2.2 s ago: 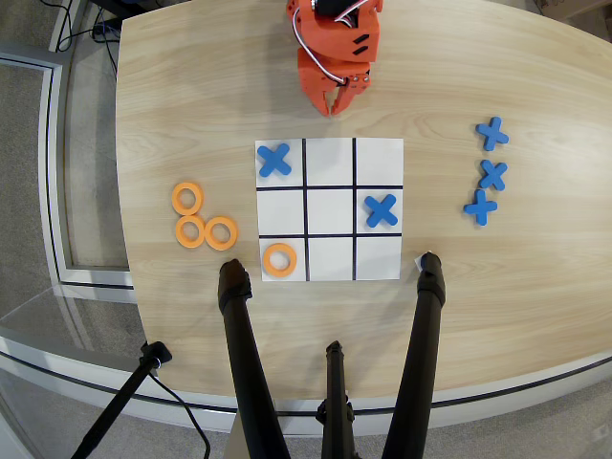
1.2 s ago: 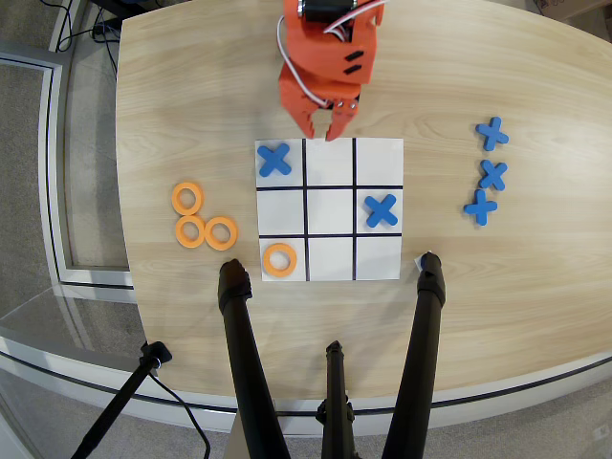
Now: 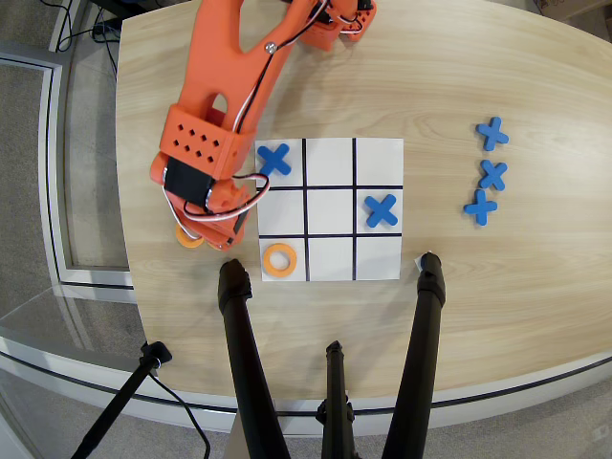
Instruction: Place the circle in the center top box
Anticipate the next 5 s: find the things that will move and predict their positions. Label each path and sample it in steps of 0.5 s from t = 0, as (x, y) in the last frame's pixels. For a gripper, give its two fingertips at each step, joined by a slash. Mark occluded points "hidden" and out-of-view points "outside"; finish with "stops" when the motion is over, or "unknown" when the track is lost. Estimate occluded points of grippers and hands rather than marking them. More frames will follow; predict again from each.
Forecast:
gripper: (216, 226)/(228, 235) (224, 229)/(236, 237) (226, 237)/(242, 248) (228, 235)/(245, 247) (230, 235)/(246, 247) (233, 223)/(250, 235) (233, 210)/(249, 221) (236, 196)/(246, 203) (235, 199)/(237, 201) (235, 198)/(238, 199) (240, 198)/(242, 200)

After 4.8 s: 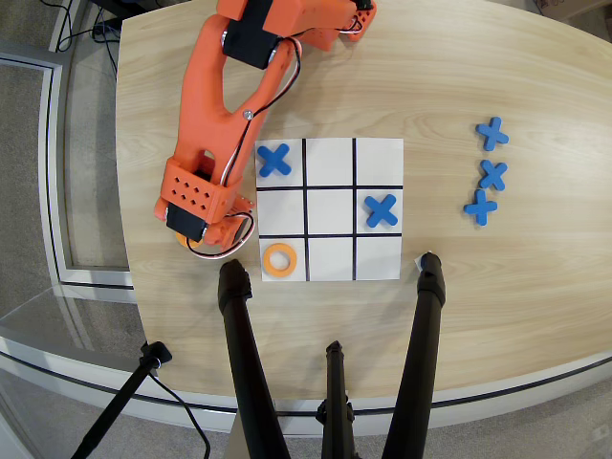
orange ring: hidden hidden (303, 217) (333, 239) hidden hidden (327, 258) (329, 259) hidden hidden (329, 259)
gripper: (236, 197)/(238, 199) (243, 231)/(246, 233) (310, 219)/(314, 221) (355, 237)/(358, 238) (346, 263)/(349, 264) (340, 266)/(342, 267) (338, 261)/(341, 262) (338, 263)/(346, 265) (332, 279)/(345, 285) (326, 228)/(342, 233) (338, 142)/(354, 143)

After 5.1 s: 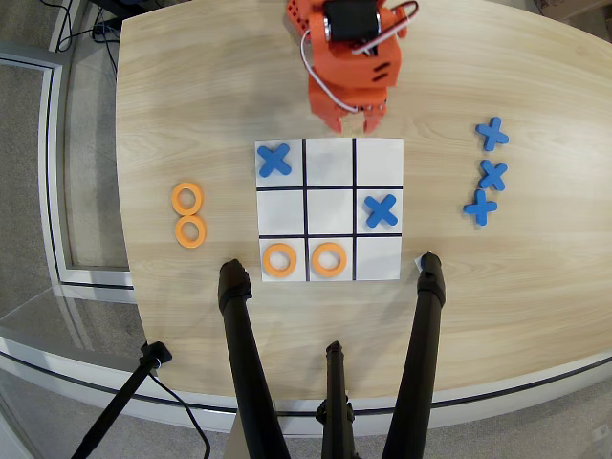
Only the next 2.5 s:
gripper: (340, 130)/(356, 130) (346, 111)/(347, 111) (325, 115)/(325, 115) (251, 77)/(252, 77) (237, 26)/(237, 26) (238, 24)/(238, 24)

